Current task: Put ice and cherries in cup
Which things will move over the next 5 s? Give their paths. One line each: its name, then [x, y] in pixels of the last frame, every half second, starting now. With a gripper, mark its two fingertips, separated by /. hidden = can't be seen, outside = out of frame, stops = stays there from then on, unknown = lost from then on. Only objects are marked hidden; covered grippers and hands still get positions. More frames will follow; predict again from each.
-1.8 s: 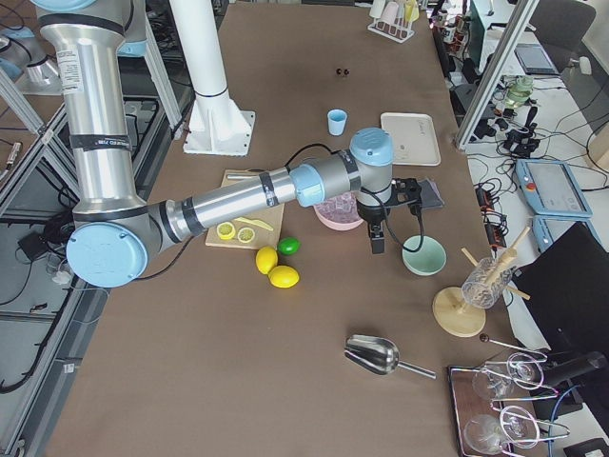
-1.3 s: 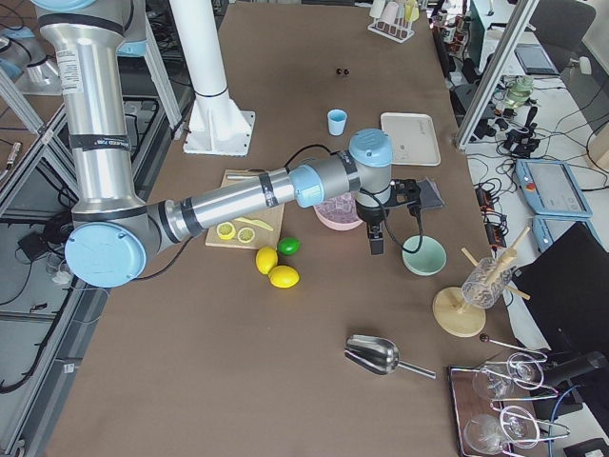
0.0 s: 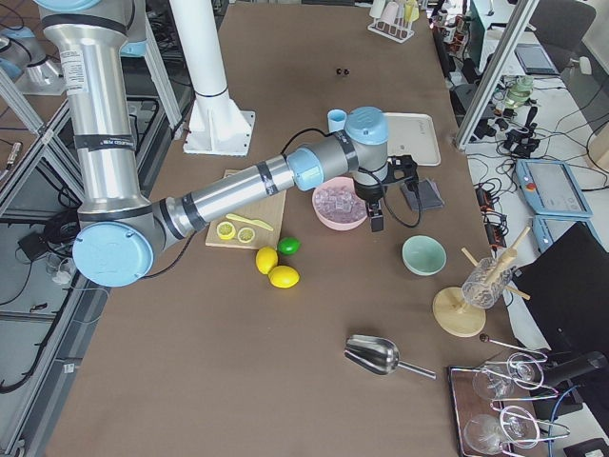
clear ice cube: [339, 203] [339, 203] [339, 203] [339, 203] [339, 203] [339, 203] [339, 203] [339, 203] [339, 203] [340, 198] [346, 178]
robot's right gripper: [369, 202]/[376, 230] [362, 181]/[369, 206] [350, 174]/[351, 195] [344, 179]/[343, 198] [347, 184]/[343, 203] [342, 186]/[338, 204] [342, 189]/[339, 208] [344, 191]/[340, 208] [342, 194]/[340, 203] [345, 193]/[343, 202] [352, 185]/[349, 194]

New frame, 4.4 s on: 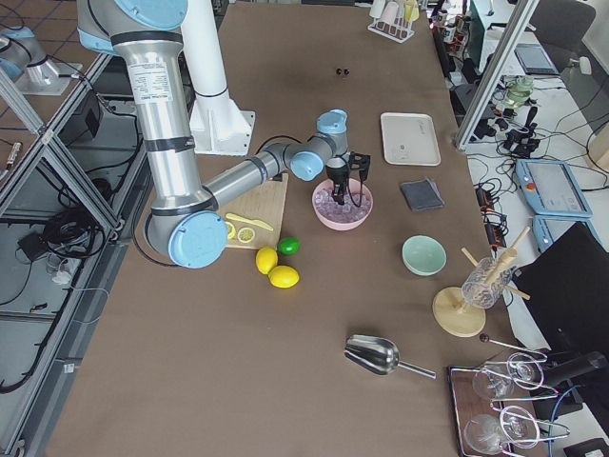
clear ice cube: [339, 203] [345, 184] [351, 164] [352, 146] [347, 129] [341, 112] [340, 112] [339, 116] hidden hidden hidden
robot's right gripper: [344, 194]/[341, 203] [350, 188]/[347, 198] [357, 165]/[355, 175] [357, 128]/[357, 138] [349, 105]/[349, 115] [342, 96]/[343, 106] [340, 102]/[341, 111] [339, 105]/[340, 114] [337, 99]/[339, 115] [345, 93]/[348, 113] [353, 117]/[357, 138]

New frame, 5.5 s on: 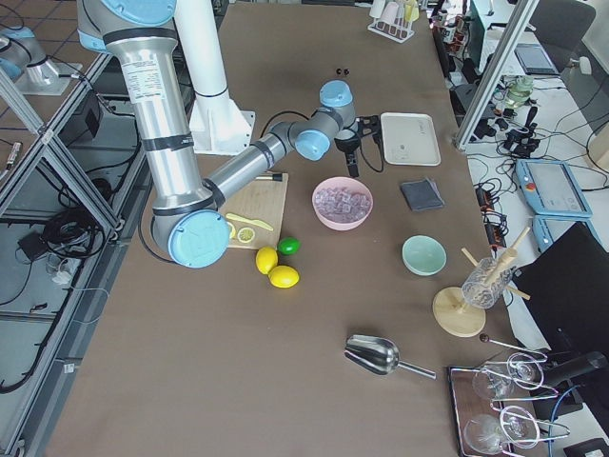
clear ice cube: [347, 208] [347, 208] [347, 208] [347, 208] [348, 208] [348, 208] [350, 200] [351, 192] [352, 175] [351, 144] [350, 116]
robot's right gripper: [353, 155]/[356, 176] [349, 187]/[351, 207] [346, 189]/[348, 208] [346, 188]/[348, 206] [347, 193]/[349, 209] [348, 199]/[349, 208] [348, 201]/[349, 207] [351, 196]/[352, 202] [356, 168]/[357, 174] [358, 127]/[359, 133] [349, 109]/[350, 114]

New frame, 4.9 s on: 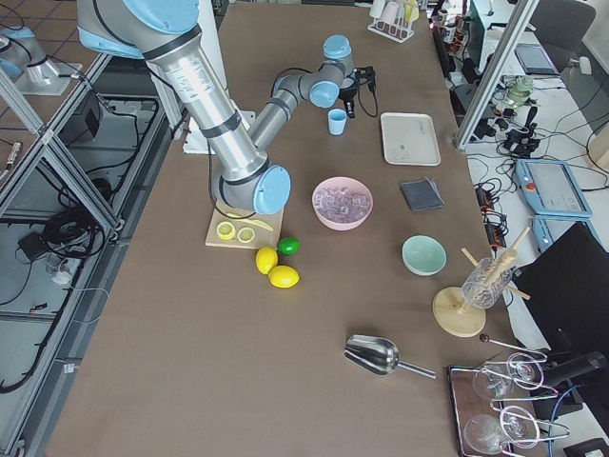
robot's left gripper: outside outside outside outside outside [373, 2]/[373, 7] [367, 31]/[365, 38] [359, 54]/[355, 63] [355, 60]/[350, 69] [352, 65]/[347, 73] [348, 67]/[343, 74]
robot's right gripper: [351, 111]/[352, 117] [344, 102]/[345, 108] [341, 106]/[342, 111] [341, 104]/[342, 114] [354, 105]/[356, 124] [373, 137]/[379, 160] [375, 166]/[382, 191] [376, 173]/[383, 198] [379, 174]/[386, 199] [381, 172]/[388, 198] [384, 172]/[391, 198]

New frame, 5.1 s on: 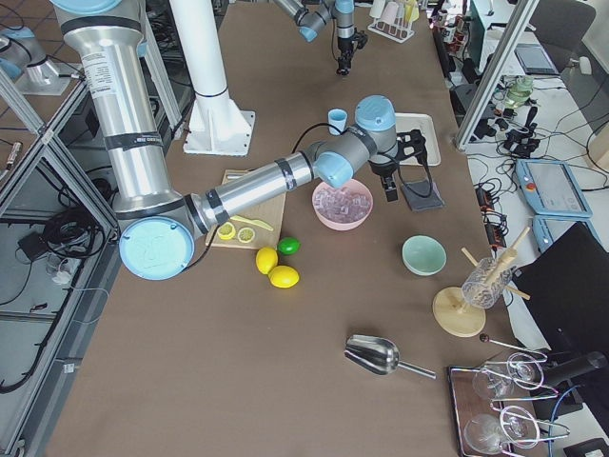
pair of dark cherries: [343, 71] [345, 72] [348, 73] [348, 78] [346, 87] [343, 97] [341, 107] [339, 116] stops
robot's left gripper: [348, 67]/[342, 74] [346, 71]/[343, 74] [348, 69]/[345, 71] [356, 58]/[354, 60] [357, 62]/[355, 63] [347, 83]/[345, 84] [344, 98]/[341, 100] [341, 104]/[339, 106] [349, 92]/[342, 99] [363, 65]/[358, 71] [369, 37]/[365, 44]
robot's right gripper: [384, 172]/[391, 198] [384, 174]/[390, 200] [383, 175]/[389, 202] [381, 176]/[387, 202] [379, 176]/[385, 202] [379, 179]/[386, 204] [377, 181]/[383, 206] [375, 183]/[382, 208] [375, 182]/[382, 207] [374, 186]/[380, 211] [376, 206]/[383, 233]

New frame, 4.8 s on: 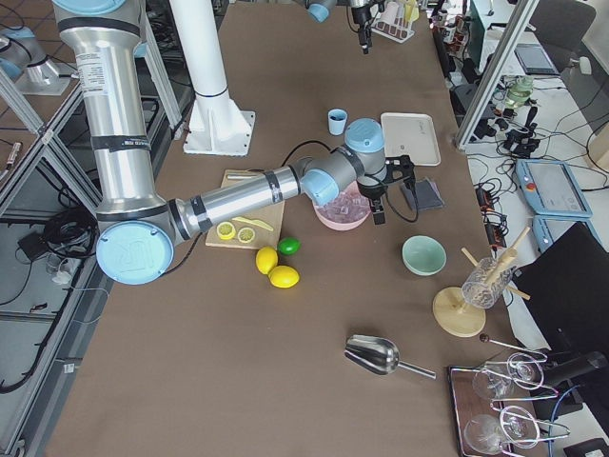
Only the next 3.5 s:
robot's left gripper: [368, 48]/[365, 55] [368, 21]/[364, 28] [364, 2]/[362, 9] outside outside outside stops
robot's right gripper: [374, 195]/[379, 221] [378, 221]/[386, 248] [367, 244]/[373, 272] [358, 256]/[363, 284] [369, 243]/[375, 271] [381, 230]/[386, 258] [377, 234]/[381, 261] [377, 234]/[381, 261]

